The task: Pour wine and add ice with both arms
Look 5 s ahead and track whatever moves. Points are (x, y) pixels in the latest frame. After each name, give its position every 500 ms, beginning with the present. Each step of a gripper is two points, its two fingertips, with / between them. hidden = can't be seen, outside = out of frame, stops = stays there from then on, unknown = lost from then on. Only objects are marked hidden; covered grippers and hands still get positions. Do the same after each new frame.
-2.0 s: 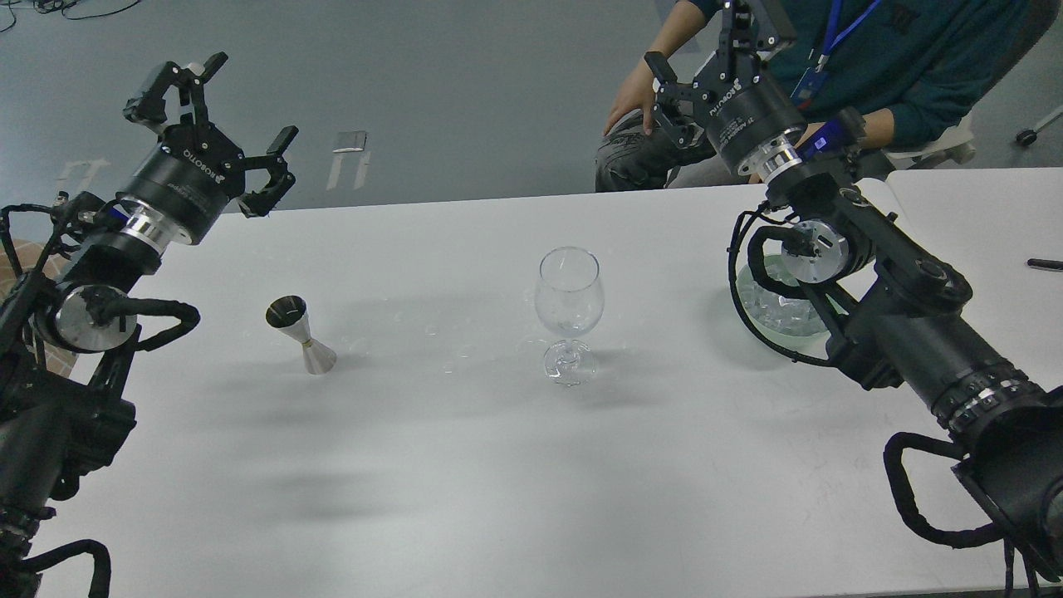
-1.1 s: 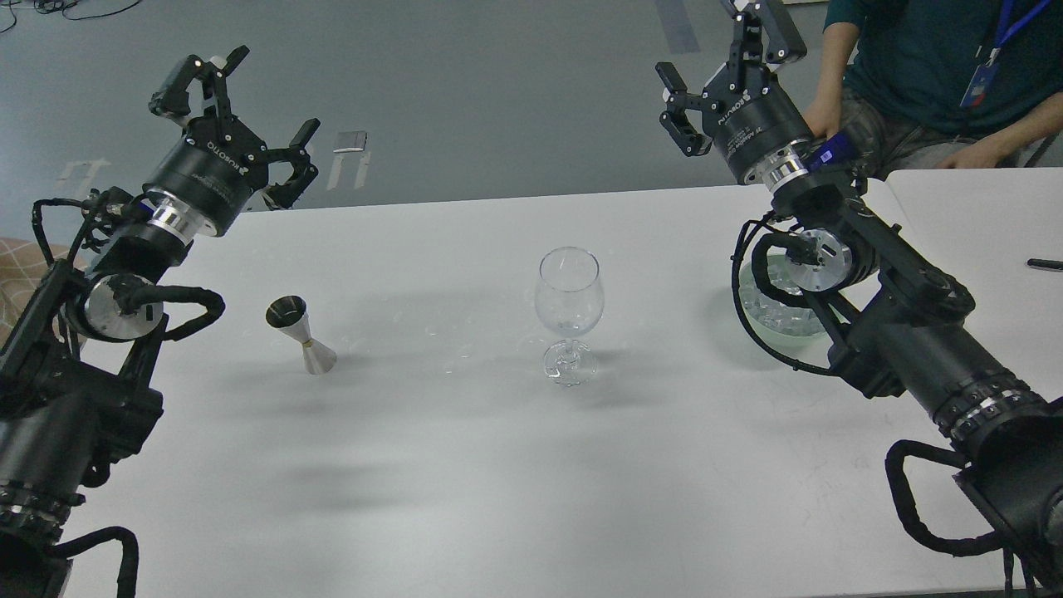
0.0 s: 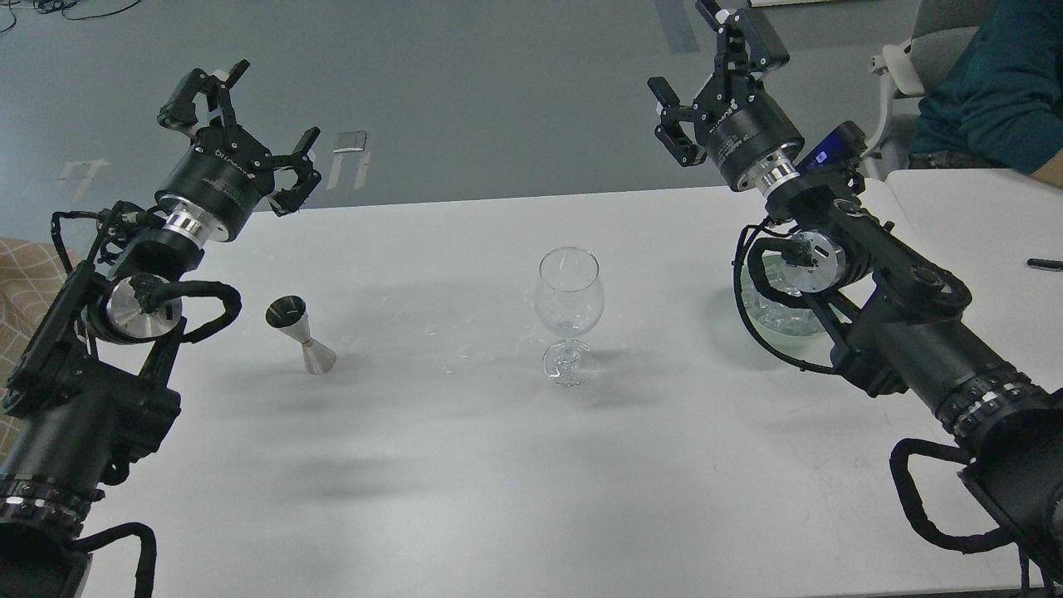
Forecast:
steel jigger: (302, 334) (302, 334) (302, 334) (302, 334) (302, 334) (302, 334) (302, 334) (303, 334) (305, 330) (312, 316) (323, 268)
robot's left gripper: (244, 66)/(310, 126) (255, 68)/(320, 129) (234, 107)/(300, 170) (136, 260)/(216, 309) (206, 341)/(278, 372) (244, 335)/(311, 363) (271, 322)/(333, 351) (295, 314)/(341, 336) (310, 312)/(332, 322) (317, 312)/(317, 312) (332, 244)/(332, 244)
robot's right gripper: (699, 8)/(653, 79) (685, 7)/(640, 78) (686, 12)/(642, 82) (685, 23)/(642, 92) (686, 34)/(645, 102) (675, 49)/(639, 117) (678, 51)/(643, 118) (683, 46)/(647, 113) (684, 51)/(648, 118) stops

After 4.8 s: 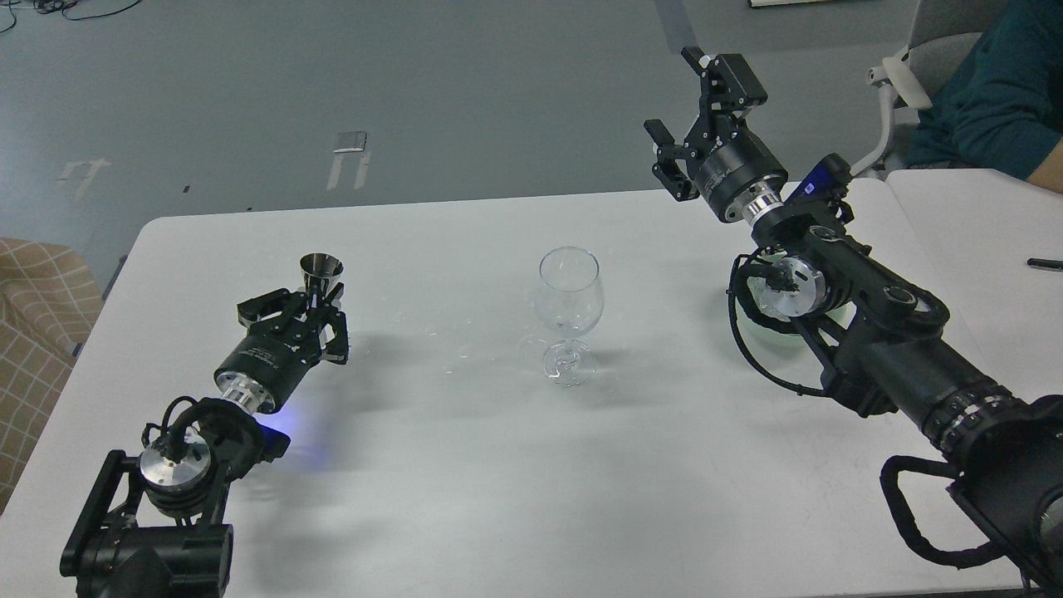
steel jigger: (319, 292) (330, 226) (406, 219) (471, 232) (509, 239) stops
robot's left gripper: (330, 280)/(330, 280) (348, 214)/(348, 214) (425, 215)/(425, 215) (488, 225)/(488, 225) (523, 232)/(523, 232) (518, 233)/(518, 233) (504, 224)/(504, 224) (503, 216)/(503, 216) (510, 223)/(510, 223) (516, 233)/(516, 233) (514, 222)/(514, 222)
robot's right gripper: (685, 56)/(650, 122) (681, 60)/(647, 126) (677, 63)/(644, 129) (677, 70)/(644, 136) (676, 72)/(643, 138) (676, 79)/(644, 144) (677, 79)/(644, 144) (678, 81)/(646, 145) (678, 82)/(646, 146) (678, 86)/(646, 150) (678, 93)/(647, 157)

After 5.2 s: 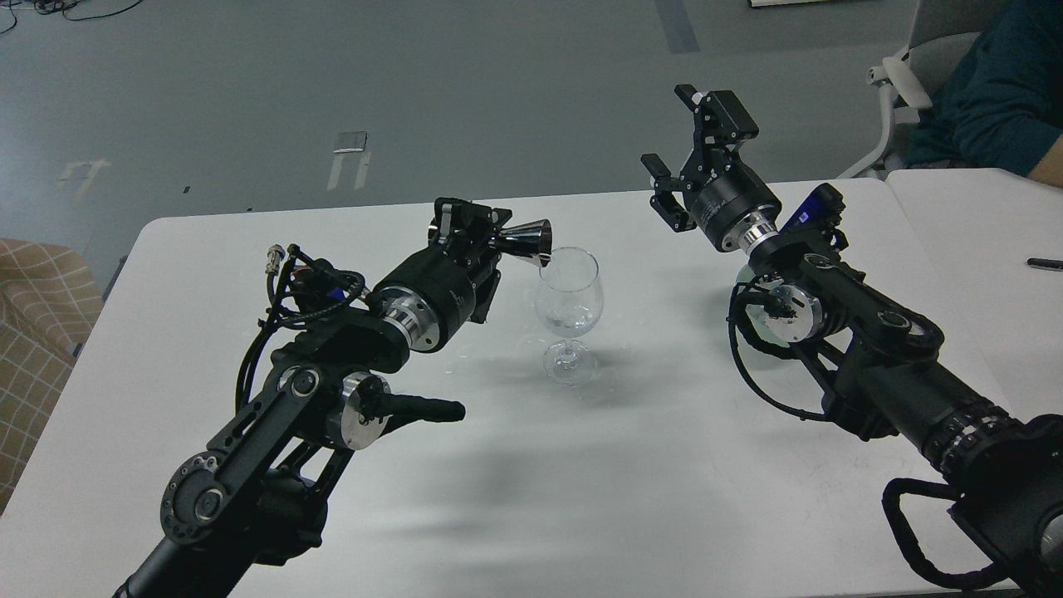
steel jigger: (502, 239) (497, 230) (487, 221) (379, 222) (312, 253) (308, 282) (306, 300) (309, 313) stops
robot's left gripper: (506, 219)/(506, 219) (503, 204)/(503, 204) (490, 189)/(490, 189) (359, 154)/(359, 154) (323, 245)/(325, 246) (319, 280)/(325, 282) (309, 287)/(328, 295) (310, 289)/(332, 298) (299, 286)/(340, 303) (279, 289)/(340, 315) (242, 314)/(306, 344)
robot's right gripper: (678, 93)/(646, 157) (678, 95)/(646, 158) (676, 98)/(645, 161) (663, 106)/(635, 169) (665, 106)/(637, 169) (664, 112)/(636, 174) (665, 114)/(637, 176) (665, 115)/(637, 177) (665, 115)/(637, 177) stops

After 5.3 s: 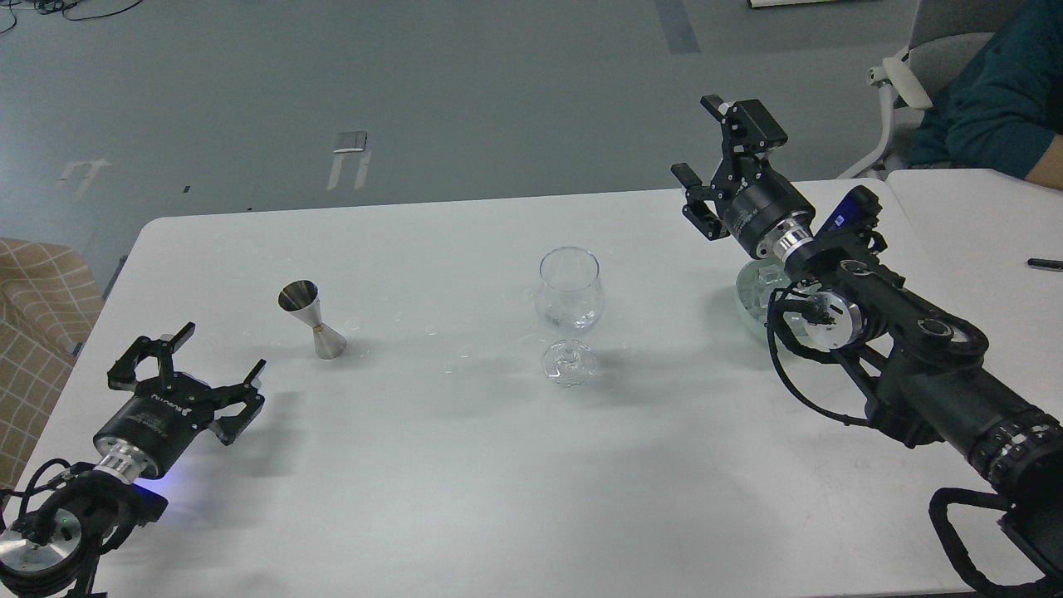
clear ice cube: hidden (792, 294) (792, 294) (792, 294) (786, 294) (792, 286) (802, 276) (826, 244) (805, 132) (668, 181) (598, 233)
robot's left gripper: (190, 327)/(255, 361) (136, 232)/(197, 285) (126, 62)/(193, 129) (167, 67)/(232, 132) (180, 76)/(244, 141) (180, 78)/(243, 142) (180, 77)/(243, 141) (181, 73)/(244, 138) (183, 71)/(246, 136) (190, 73)/(253, 137) (204, 74)/(267, 138)
robot's right gripper: (709, 102)/(680, 165) (826, 32)/(809, 101) (838, 192)/(891, 191) (799, 263)/(835, 260) (779, 294)/(813, 290) (766, 303)/(786, 301) (783, 299)/(783, 299) (827, 254)/(827, 254) (811, 116)/(811, 116) (657, 189)/(657, 189) (607, 242)/(607, 242)

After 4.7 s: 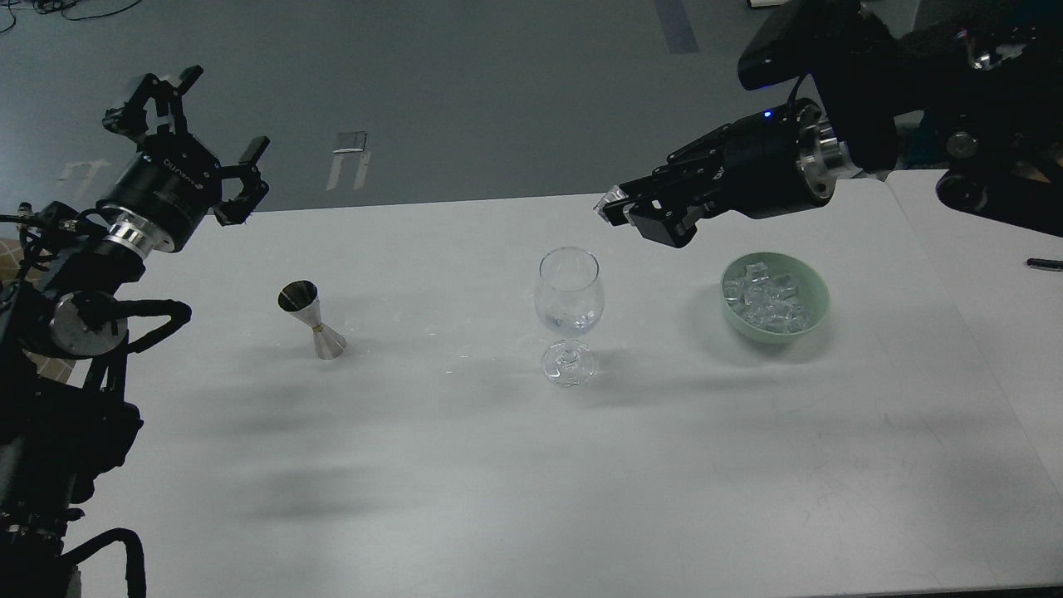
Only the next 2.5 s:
clear ice cube: (610, 203) (591, 242) (575, 255) (564, 278) (570, 317) (570, 317)
robot's right gripper: (620, 212)/(620, 212) (605, 257)/(605, 257) (580, 262)/(587, 252) (565, 270)/(584, 246) (571, 107)/(600, 97) outside/(698, 6)

